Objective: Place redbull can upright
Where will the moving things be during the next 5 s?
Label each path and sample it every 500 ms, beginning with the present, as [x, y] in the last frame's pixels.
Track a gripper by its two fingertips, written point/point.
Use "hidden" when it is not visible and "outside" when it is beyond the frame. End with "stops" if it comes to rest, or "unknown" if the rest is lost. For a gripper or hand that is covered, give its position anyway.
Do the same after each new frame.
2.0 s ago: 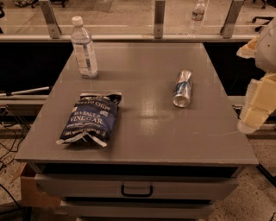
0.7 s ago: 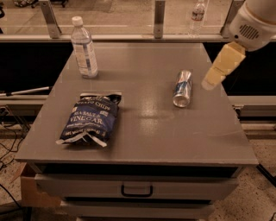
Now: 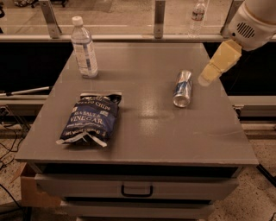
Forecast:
blue and silver Red Bull can: [183, 88] [183, 88] [183, 88] [183, 88] [183, 88] [183, 88] [183, 88] [183, 88] [185, 85] [187, 81] [189, 77]
robot gripper with yellow fingers: [202, 82]/[247, 45] [195, 79]/[242, 47] [177, 71]/[232, 53] [162, 70]/[220, 62] [158, 74]/[216, 71] [158, 78]/[216, 78] [160, 82]/[217, 82] [169, 86]/[203, 87] [173, 85]/[198, 85] [176, 82]/[198, 81] [179, 78]/[198, 76]

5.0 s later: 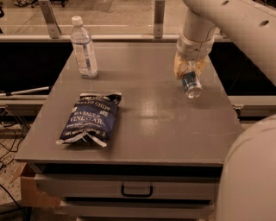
blue and silver Red Bull can: [189, 77] [190, 71] [187, 66] [185, 63] [183, 62] [176, 61] [170, 61] [166, 64] [165, 66] [165, 68] [167, 71]
robot gripper with yellow fingers: [179, 78]/[198, 76] [177, 70]/[195, 64] [173, 65]/[188, 57] [171, 61]/[185, 53] [169, 60]/[182, 52] [162, 59]/[173, 50] [158, 60]/[167, 49] [155, 66]/[163, 52] [154, 69]/[162, 55] [155, 71]/[162, 57] [158, 74]/[165, 59]

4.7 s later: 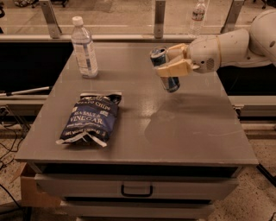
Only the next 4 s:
blue and silver Red Bull can: [165, 69] [167, 73] [169, 75] [170, 76] [170, 78] [170, 80] [171, 82] stops
robot gripper with yellow fingers: [156, 72]/[163, 57] [159, 75]/[165, 60] [161, 76]/[168, 62] [162, 77]/[168, 63] [163, 78]/[169, 65] [163, 80]/[169, 66] [163, 83]/[169, 66] [176, 97]/[170, 57] [179, 97]/[176, 54]

